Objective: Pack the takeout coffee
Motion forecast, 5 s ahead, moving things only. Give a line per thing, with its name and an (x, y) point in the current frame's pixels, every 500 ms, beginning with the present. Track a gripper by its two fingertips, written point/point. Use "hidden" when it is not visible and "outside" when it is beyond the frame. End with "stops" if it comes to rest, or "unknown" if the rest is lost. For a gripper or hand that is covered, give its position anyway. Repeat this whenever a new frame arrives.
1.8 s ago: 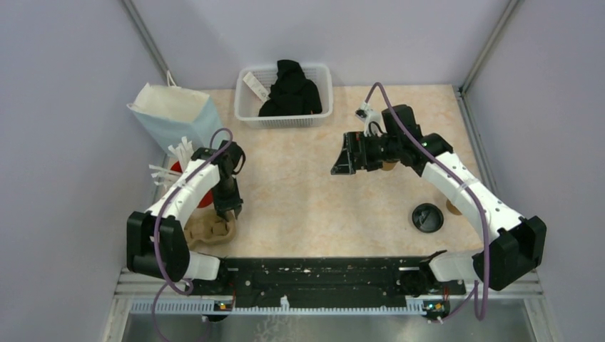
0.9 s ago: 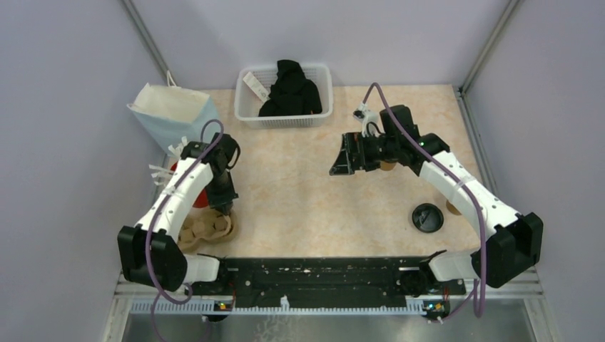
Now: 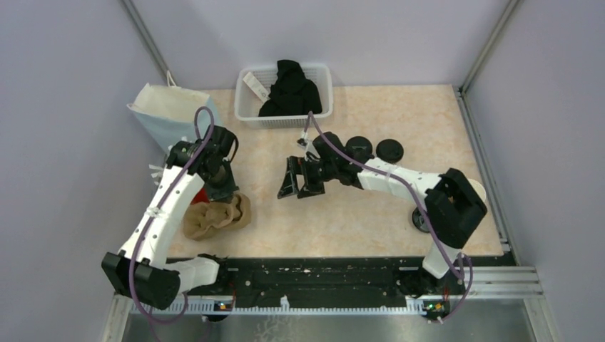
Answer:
brown pulp cup carrier: (216, 215) (219, 215) (218, 215) (214, 216) (212, 219) (213, 214) (216, 202) (260, 196) (302, 192) stops
robot's left gripper: (229, 201)/(229, 201) (240, 198)/(240, 198) (241, 197)/(241, 197) (231, 196)/(250, 191) (227, 173)/(251, 168) (226, 172)/(250, 167) (226, 167)/(250, 162) (253, 160)/(275, 157) (296, 176)/(306, 173) (308, 179)/(309, 179) (305, 177)/(306, 177)
robot's right gripper: (278, 197)/(296, 197) (247, 199)/(255, 198) (241, 208)/(246, 207) (237, 212)/(238, 212) (231, 212)/(231, 212) (232, 200)/(232, 200) (238, 190)/(238, 190) (316, 160)/(316, 161) (333, 173)/(333, 173) (333, 170)/(333, 171) (332, 157)/(337, 160)

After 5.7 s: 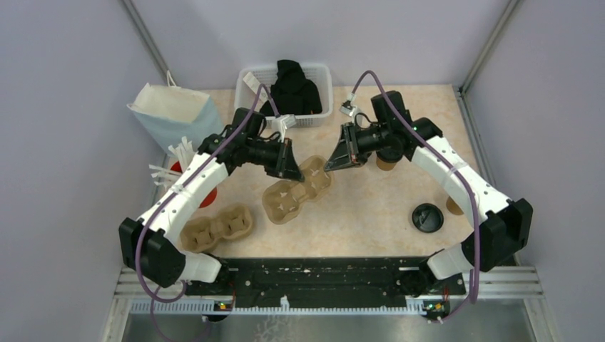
light blue paper bag: (180, 125) (180, 125) (180, 125) (180, 125) (190, 129) (236, 147) (277, 171) (280, 173) (283, 166) (284, 166) (288, 172)
brown pulp cup carrier: (297, 190) (321, 176) (335, 168) (336, 164) (335, 161) (340, 161) (355, 161) (358, 162) (358, 162) (358, 154) (364, 145)
robot's left gripper: (304, 179)/(304, 179) (266, 134)/(289, 135) (197, 88)/(228, 83) (199, 103)/(217, 102) (218, 110)/(218, 110) (263, 117)/(263, 117) (302, 149)/(305, 149) (287, 128)/(311, 131) (226, 157)/(254, 151) (252, 163)/(262, 161) (293, 169)/(295, 169)
robot's right gripper: (324, 169)/(324, 169) (351, 162)/(351, 162) (363, 154)/(363, 154) (365, 150)/(365, 150) (363, 147)/(363, 147) (370, 153)/(370, 153) (386, 159)/(386, 159) (388, 159)/(389, 159) (388, 158)/(388, 158) (381, 153)/(382, 153) (391, 142)/(391, 142)

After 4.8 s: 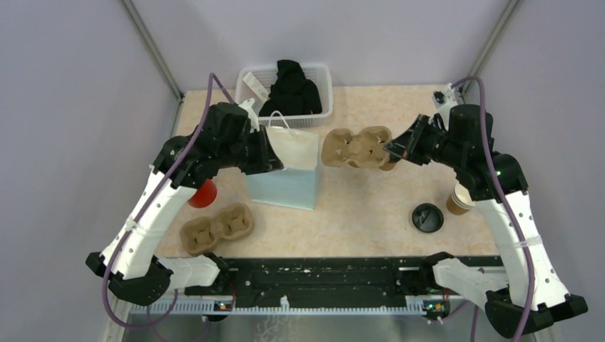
light blue paper bag: (285, 167) (294, 181) (291, 181) (291, 181) (291, 181) (291, 181) (284, 184) (287, 182) (296, 179) stops
brown pulp cup carrier: (358, 148) (376, 138) (352, 139) (343, 144) (337, 144) (318, 150) (301, 149) (321, 147) (301, 161) (289, 170) (290, 171)
robot's left gripper: (280, 166)/(282, 165) (306, 172)/(310, 171) (280, 143)/(299, 141) (273, 135)/(289, 135) (265, 136)/(279, 133) (269, 139)/(275, 137) (268, 140)/(270, 139) (278, 143)/(278, 143) (288, 142)/(288, 142) stops
robot's right gripper: (386, 145)/(386, 145) (404, 134)/(404, 134) (390, 132)/(390, 131) (378, 134)/(379, 134) (373, 134)/(373, 134) (348, 137)/(348, 137) (325, 133)/(325, 133) (346, 131)/(346, 131) (325, 146)/(325, 146) (307, 157)/(308, 157) (309, 155)/(309, 155)

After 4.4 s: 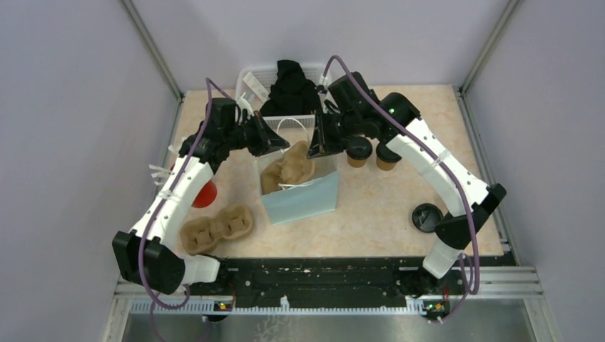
light blue paper bag: (298, 179) (298, 179) (296, 179) (294, 180) (291, 181) (309, 185) (315, 182) (306, 180) (295, 173) stops
brown pulp cup carrier: (289, 170) (289, 170) (292, 176) (294, 181) (296, 185) (308, 195) (315, 191) (304, 188) (294, 183) (295, 184) (298, 188)
robot's left gripper: (289, 144)/(289, 144) (288, 144)/(288, 144) (285, 145)/(287, 144) (253, 150)/(276, 141) (252, 182)/(271, 175) (251, 144)/(275, 136) (253, 148)/(278, 141) (263, 147)/(285, 140) (258, 131)/(280, 131) (261, 133)/(285, 135) (265, 130)/(288, 130)
robot's right gripper: (308, 156)/(308, 156) (309, 154)/(309, 154) (325, 134)/(348, 133) (334, 151)/(361, 149) (327, 167)/(334, 166) (334, 160)/(335, 160) (353, 156)/(353, 156) (330, 155)/(330, 155) (319, 139)/(319, 139) (319, 136)/(320, 136) (317, 143)/(344, 146)

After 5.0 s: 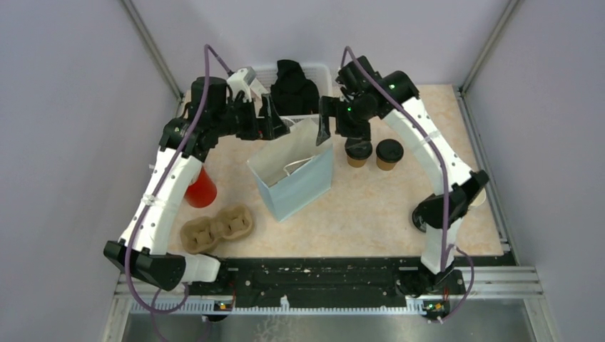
light blue paper bag: (293, 170) (293, 170) (293, 166) (294, 151) (271, 146) (284, 166) (303, 177) (303, 179) (298, 169) stops
brown pulp cup carrier: (298, 188) (298, 188) (299, 188) (298, 175) (267, 161) (282, 182) (303, 192) (303, 194) (301, 186) (302, 182) (302, 181)
robot's left gripper: (266, 129)/(289, 129) (276, 122)/(286, 122) (278, 121)/(278, 121) (263, 88)/(263, 88) (267, 100)/(267, 100) (263, 106)/(263, 106) (273, 145)/(273, 145) (279, 135)/(279, 135) (295, 115)/(295, 115) (260, 115)/(284, 106) (235, 163)/(261, 150)
robot's right gripper: (318, 143)/(345, 146) (312, 145)/(328, 163) (294, 138)/(294, 139) (308, 89)/(308, 89) (308, 105)/(308, 105) (300, 122)/(300, 122) (314, 152)/(314, 152) (316, 164)/(316, 164) (301, 182)/(301, 182) (333, 156)/(351, 152) (369, 137)/(397, 138)

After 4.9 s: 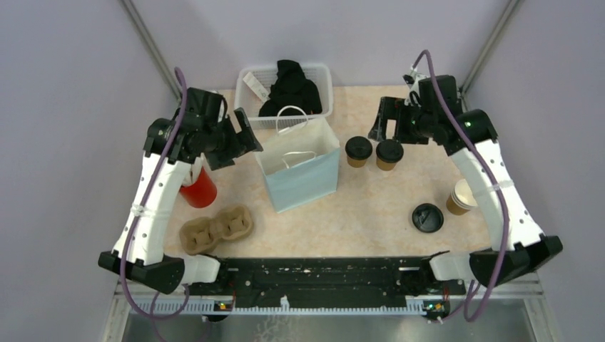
light blue paper bag: (299, 164) (299, 164) (299, 164) (299, 164) (299, 164) (299, 164) (299, 164) (299, 164) (296, 168) (292, 173) (288, 177)
coffee cup with black lid: (358, 151) (358, 151) (358, 151) (358, 151) (358, 151) (358, 151) (360, 143) (369, 122) hidden hidden hidden
robot's left gripper: (234, 161)/(260, 148) (238, 170)/(264, 157) (241, 165)/(267, 155) (241, 162)/(268, 154) (241, 162)/(268, 154) (241, 161)/(268, 154) (239, 164)/(264, 156) (255, 159)/(263, 157) (266, 148)/(266, 148) (265, 156)/(265, 156) (265, 161)/(265, 161)
robot's right gripper: (369, 135)/(397, 137) (354, 142)/(381, 139) (346, 147)/(371, 140) (348, 151)/(373, 143) (348, 151)/(370, 143) (349, 150)/(369, 143) (350, 145)/(370, 139) (365, 120)/(389, 114) (344, 136)/(365, 120) (327, 169)/(343, 145) (323, 204)/(332, 177)

